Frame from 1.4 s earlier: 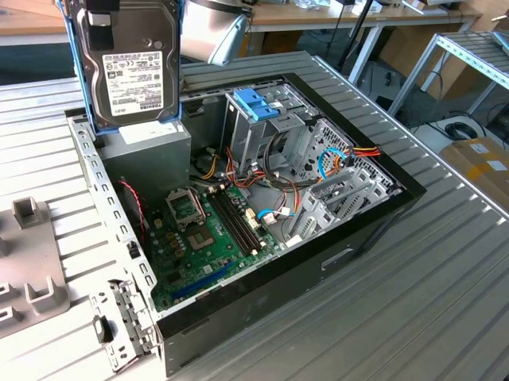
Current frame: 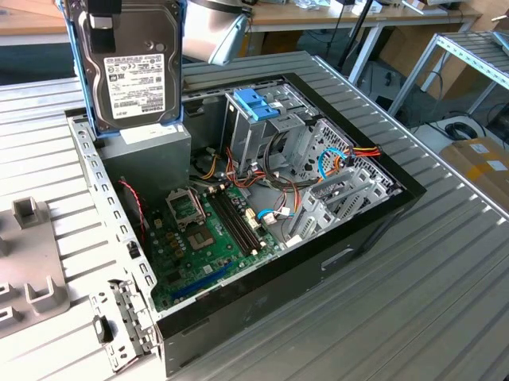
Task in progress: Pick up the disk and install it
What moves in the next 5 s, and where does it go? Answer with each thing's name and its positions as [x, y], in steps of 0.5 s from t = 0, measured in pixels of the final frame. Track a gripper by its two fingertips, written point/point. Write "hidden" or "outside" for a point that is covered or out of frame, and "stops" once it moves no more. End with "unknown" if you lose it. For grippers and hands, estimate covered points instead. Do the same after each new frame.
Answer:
hard disk in blue caddy: [130, 63] [130, 64] [131, 64] [132, 65] [133, 66] [134, 67] [135, 68] [136, 69] [136, 71] stops
black robot gripper: [103, 52]/[103, 43] [104, 53]/[103, 44] [105, 54]/[104, 45] [105, 55]/[104, 46] [106, 56]/[105, 48] [107, 58]/[106, 49] [108, 59]/[106, 50] [109, 60]/[107, 51] [109, 62]/[108, 52] stops

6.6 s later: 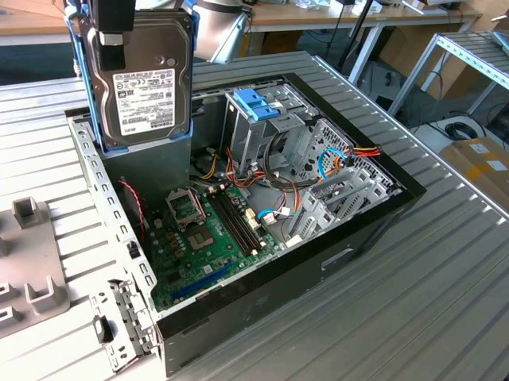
hard disk in blue caddy: [141, 77] [142, 79] [143, 80] [144, 82] [145, 84] [146, 86] [148, 89] [150, 91] [151, 93] [153, 96] [155, 99]
black robot gripper: [113, 69]/[111, 60] [114, 71]/[112, 62] [115, 73]/[113, 63] [116, 75]/[114, 65] [117, 77]/[115, 67] [118, 79]/[116, 69] [120, 82]/[118, 72] [122, 85]/[120, 75] [123, 87]/[121, 77] [125, 90]/[123, 80] [128, 94]/[125, 84]

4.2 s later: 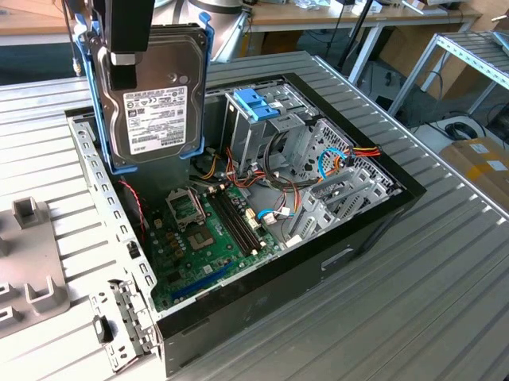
hard disk in blue caddy: [152, 94] [154, 97] [156, 100] [158, 104] [160, 107] [162, 110] [164, 113] [166, 116] [169, 120] [171, 124] [173, 129]
black robot gripper: [124, 88]/[122, 78] [126, 92]/[124, 82] [128, 96]/[126, 85] [131, 100]/[128, 89] [133, 104]/[129, 93] [135, 107]/[131, 96] [137, 111]/[134, 100] [139, 116]/[136, 104] [142, 120]/[138, 108] [144, 125]/[141, 113] [147, 130]/[143, 118]

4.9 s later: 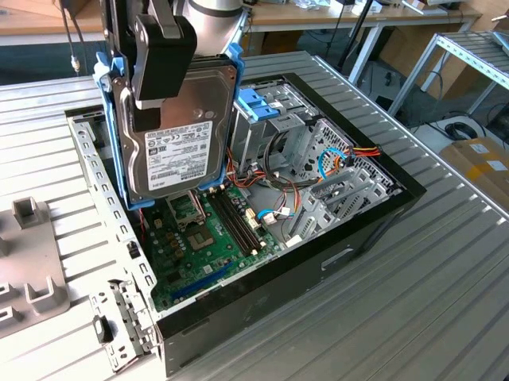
hard disk in blue caddy: [173, 127] [174, 129] [177, 128] [181, 128] [185, 127] [190, 126] [195, 126] [199, 125] [203, 124] [207, 123] [210, 122]
black robot gripper: [146, 129]/[142, 117] [148, 131]/[144, 119] [151, 130]/[147, 118] [156, 129]/[151, 117] [161, 128]/[156, 116] [166, 127]/[161, 115] [172, 126]/[166, 114] [177, 125]/[172, 113] [182, 124]/[176, 112] [186, 123]/[180, 111] [189, 122]/[183, 110]

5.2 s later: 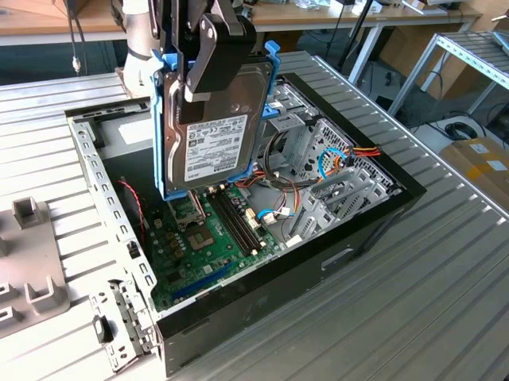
hard disk in blue caddy: [211, 122] [214, 122] [217, 121] [222, 120] [224, 120] [227, 119] [230, 119] [233, 118] [236, 118] [239, 118] [241, 117]
black robot gripper: [191, 121]/[185, 110] [194, 121]/[188, 109] [199, 120]/[192, 108] [204, 119]/[197, 107] [206, 118]/[200, 106] [209, 118]/[203, 106] [213, 117]/[206, 105] [216, 116]/[210, 105] [220, 116]/[213, 104] [224, 115]/[216, 104] [227, 114]/[220, 103]

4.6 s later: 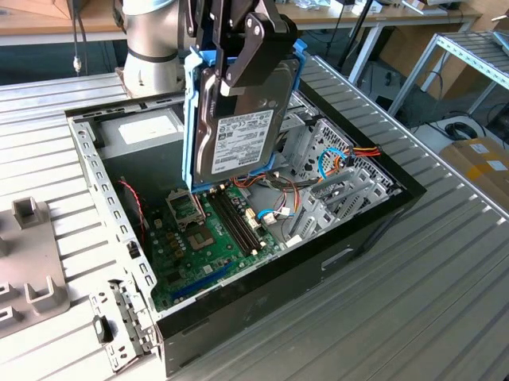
hard disk in blue caddy: [239, 117] [242, 117] [244, 116] [247, 116] [250, 115] [252, 115] [254, 115] [258, 114] [263, 114] [266, 113] [268, 113]
black robot gripper: [224, 115]/[217, 104] [227, 114]/[220, 103] [230, 113]/[223, 102] [232, 113]/[225, 102] [236, 113]/[229, 102] [239, 112]/[232, 101] [242, 112]/[234, 101] [246, 111]/[238, 100] [253, 111]/[245, 100] [256, 110]/[248, 99] [259, 110]/[251, 99]

